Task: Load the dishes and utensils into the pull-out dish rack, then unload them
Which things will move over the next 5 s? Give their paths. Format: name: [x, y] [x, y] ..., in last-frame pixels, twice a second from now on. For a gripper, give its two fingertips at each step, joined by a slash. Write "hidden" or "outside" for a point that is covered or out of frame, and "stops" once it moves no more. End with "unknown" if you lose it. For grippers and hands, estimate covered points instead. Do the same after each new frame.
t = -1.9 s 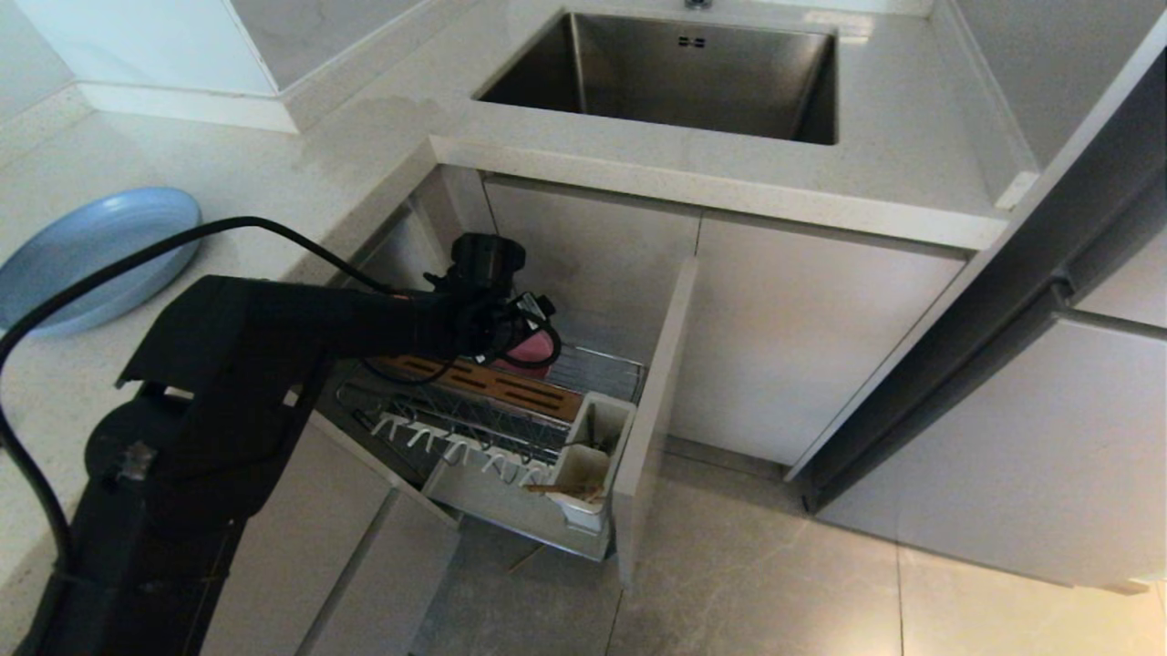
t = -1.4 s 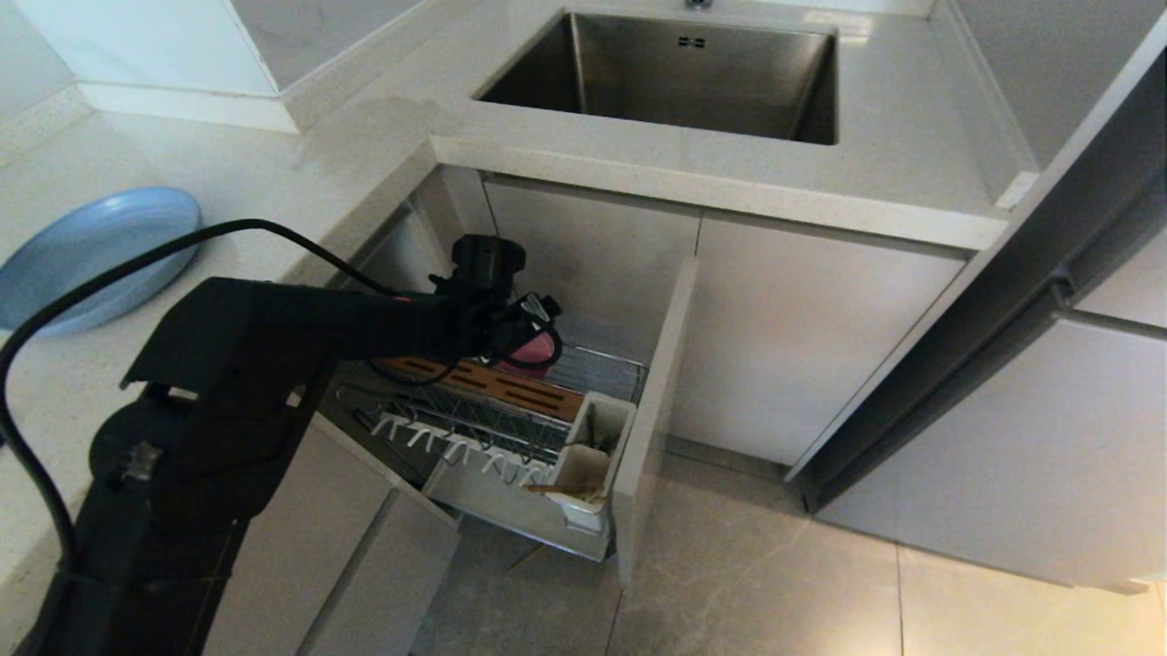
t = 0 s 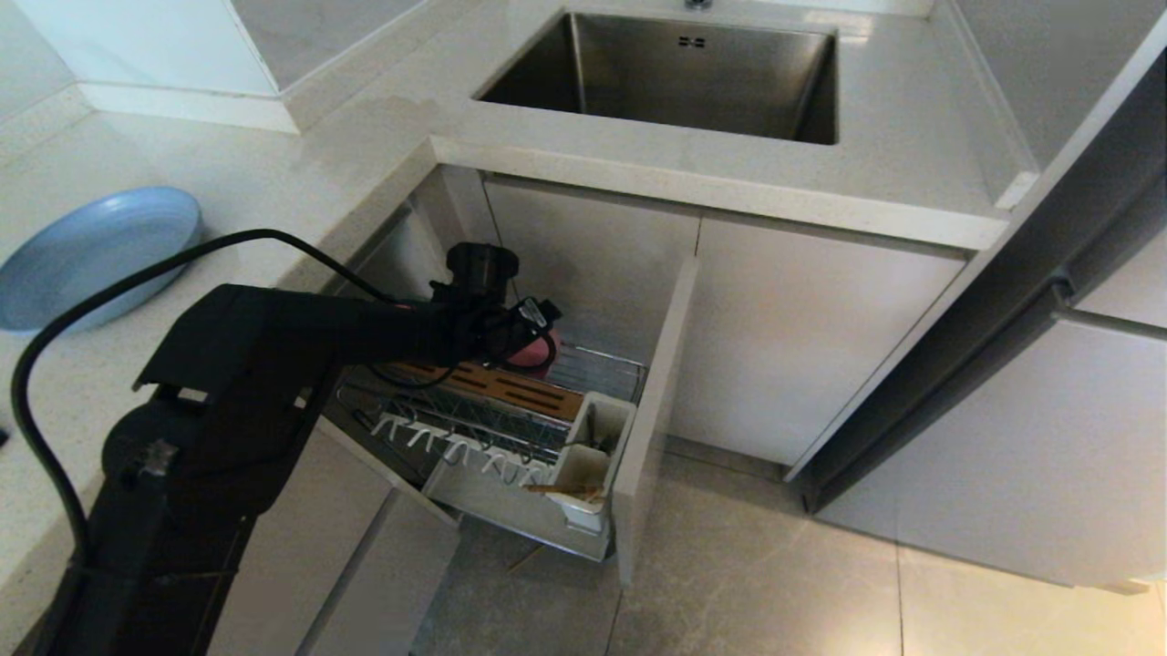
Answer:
pink bowl: [514, 343] [514, 343] [513, 341] [514, 328] [502, 278] [449, 195] [292, 126] [126, 147] [40, 211] [1, 239] [0, 251]
robot's left gripper: [507, 345]/[560, 310] [523, 336]/[548, 320] [535, 328]/[536, 327] [547, 314]/[548, 313] [559, 278]/[561, 277] [531, 172]/[533, 170] [379, 113]/[382, 112] [183, 132]/[187, 132] [84, 217]/[88, 217] outside outside

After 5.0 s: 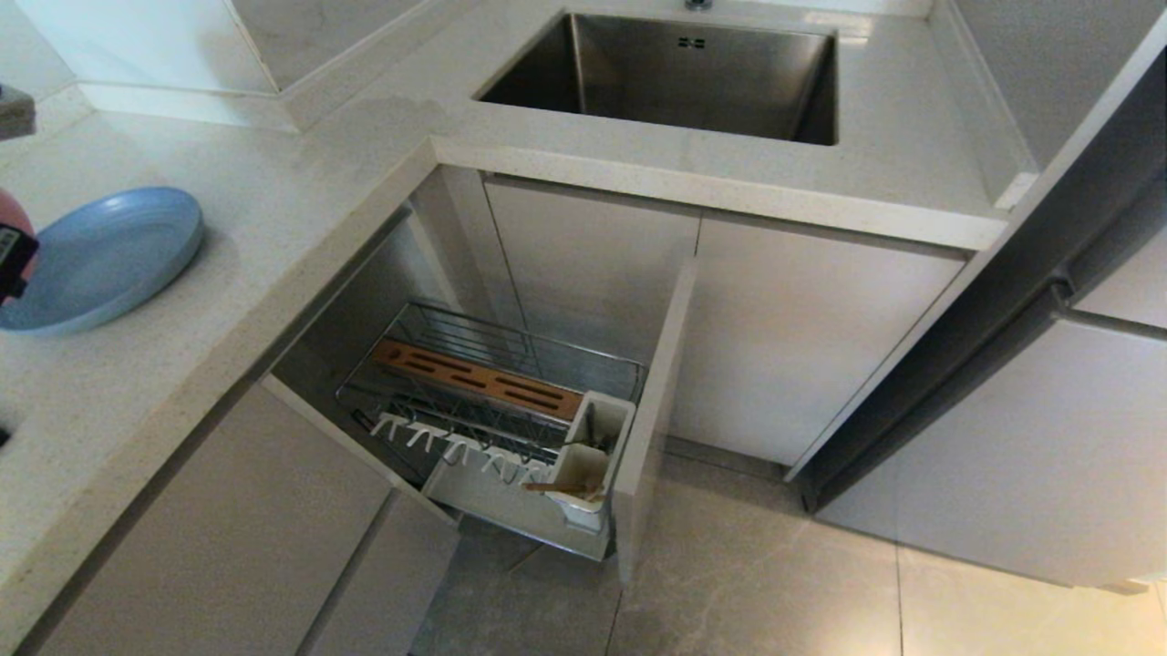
pink bowl: [0, 251] [14, 259] [30, 256] [37, 256] [42, 261] [52, 265] [63, 269] [70, 278] stops
robot's left gripper: outside [6, 300]/[10, 301] [64, 273]/[67, 274] [73, 280]/[76, 281] [74, 284]/[77, 284] [75, 287]/[78, 287] [59, 282]/[91, 290] [10, 266]/[119, 287] outside/[70, 224] outside outside

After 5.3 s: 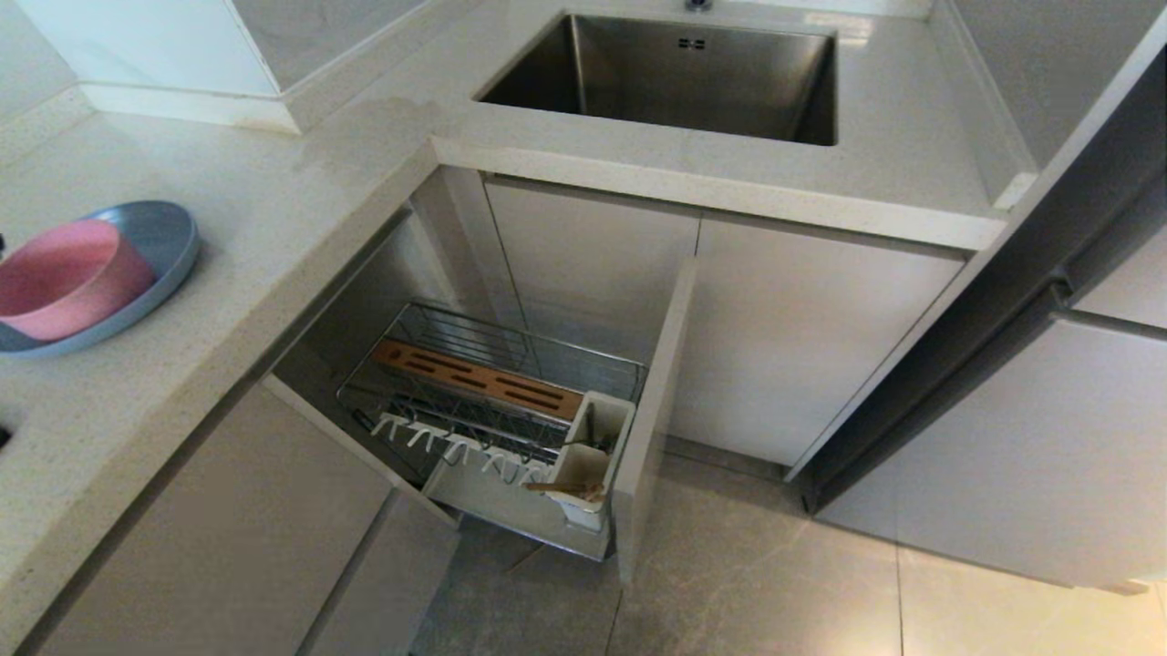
robot's left gripper: outside [201, 350]/[202, 348] [375, 378]/[377, 377] [455, 381]/[456, 381] [490, 386]/[492, 385] [512, 374]/[514, 372] [509, 408]/[510, 406] [507, 429]/[537, 402] [511, 445]/[561, 397] [513, 456]/[570, 400] [526, 451]/[581, 395]

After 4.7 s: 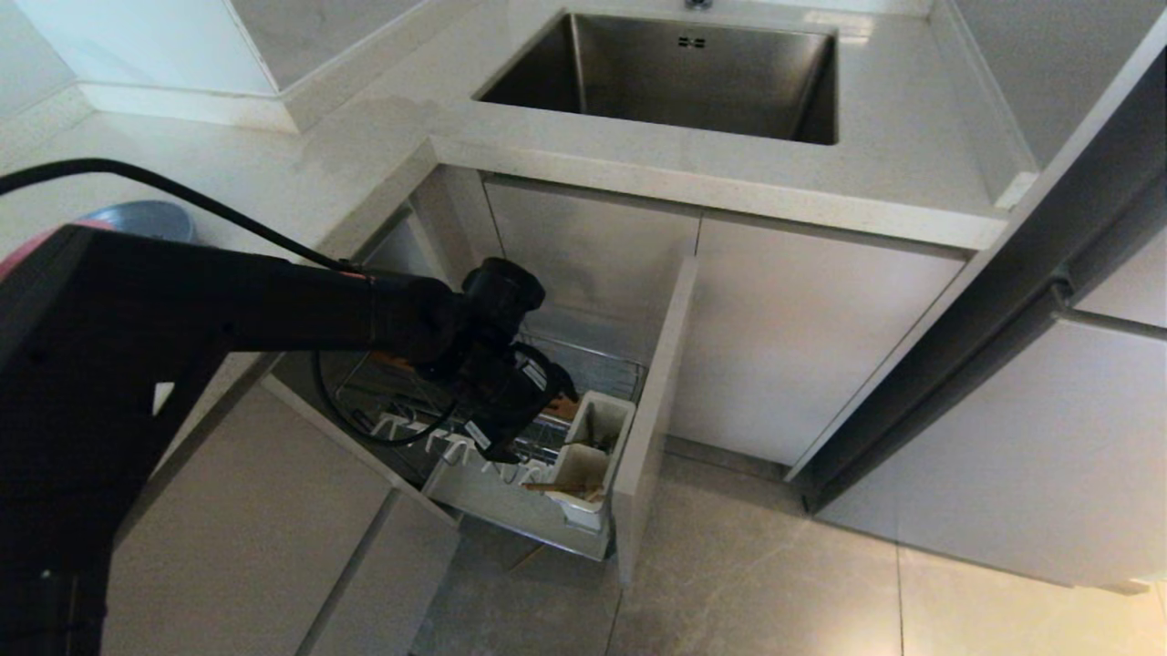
metal fork: [585, 443] [585, 443] [585, 443] [585, 443] [581, 441] [577, 437] [569, 423] [563, 401] [560, 383] [557, 365] [547, 355]
robot's left gripper: [519, 451]/[575, 395] [530, 453]/[585, 396] [535, 456]/[588, 400] [537, 455]/[587, 403] [562, 430]/[564, 428] [563, 431]/[565, 429] [556, 409]/[558, 407] [545, 387]/[548, 385] [536, 368]/[538, 365] [529, 348]/[531, 346] [515, 338]/[518, 335]

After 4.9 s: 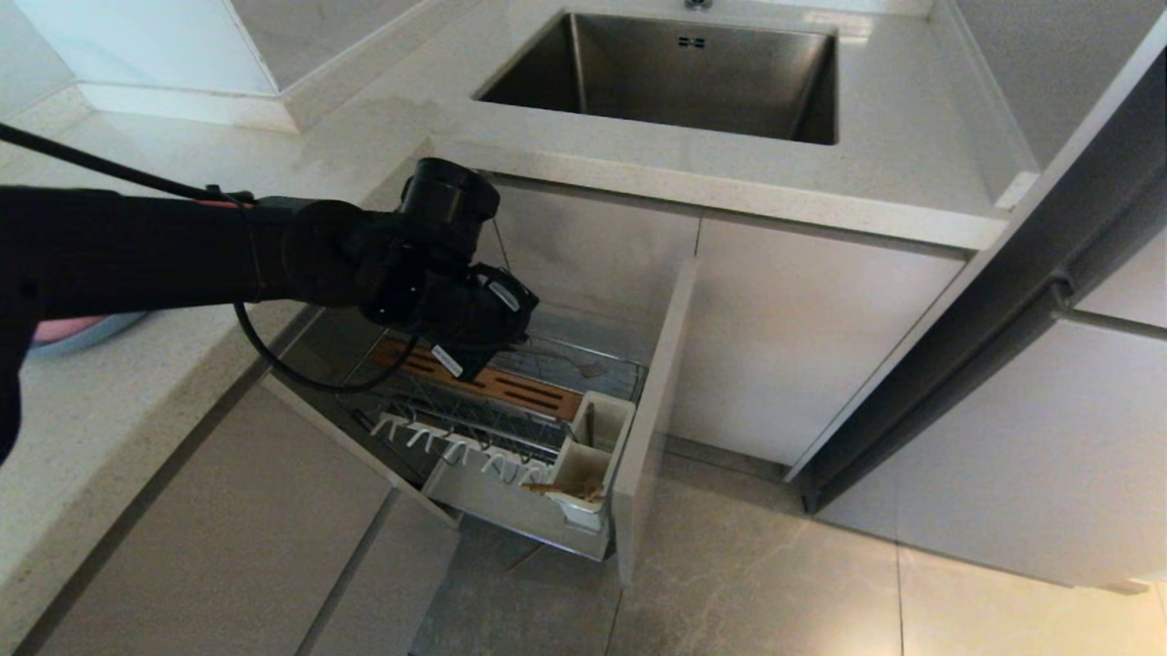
metal fork: [551, 355] [520, 355] [387, 264] [247, 167] [51, 91] hidden hidden hidden [3, 217] [13, 226] [17, 232]
robot's left gripper: [520, 337]/[522, 334] [491, 339]/[494, 337] [397, 268]/[400, 265] [167, 118]/[171, 113] outside outside outside outside outside outside outside

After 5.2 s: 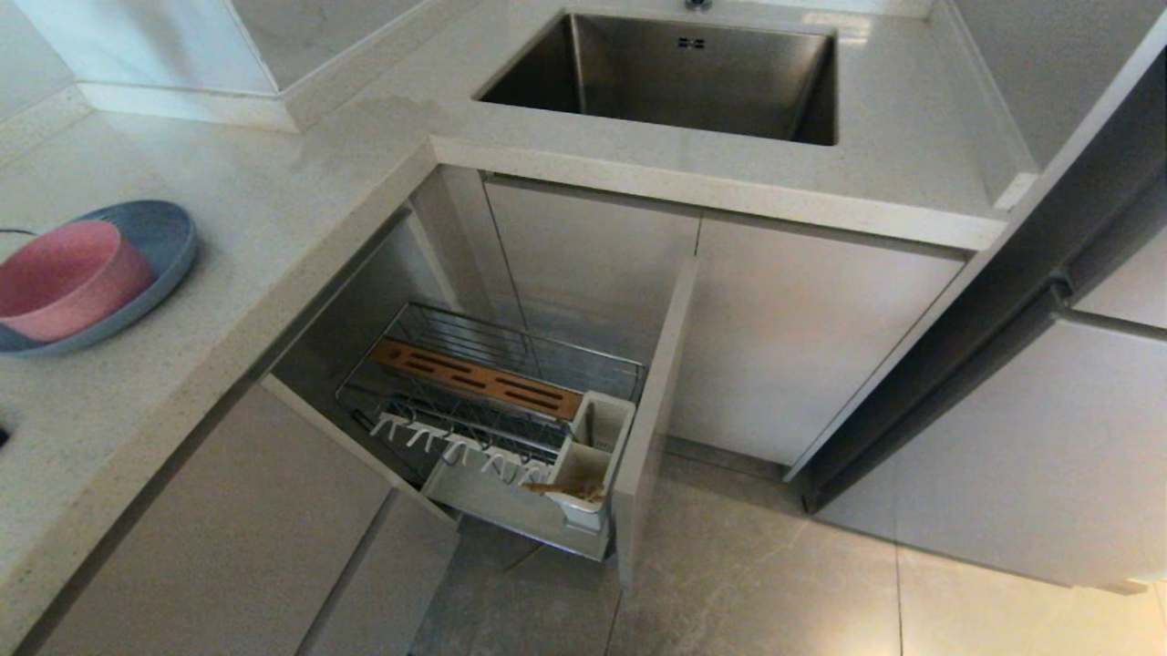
metal fork: [18, 233] [39, 237] [40, 238] [38, 235] [37, 229] [37, 224] [44, 229] [49, 235] [49, 237] [54, 245] [50, 249]

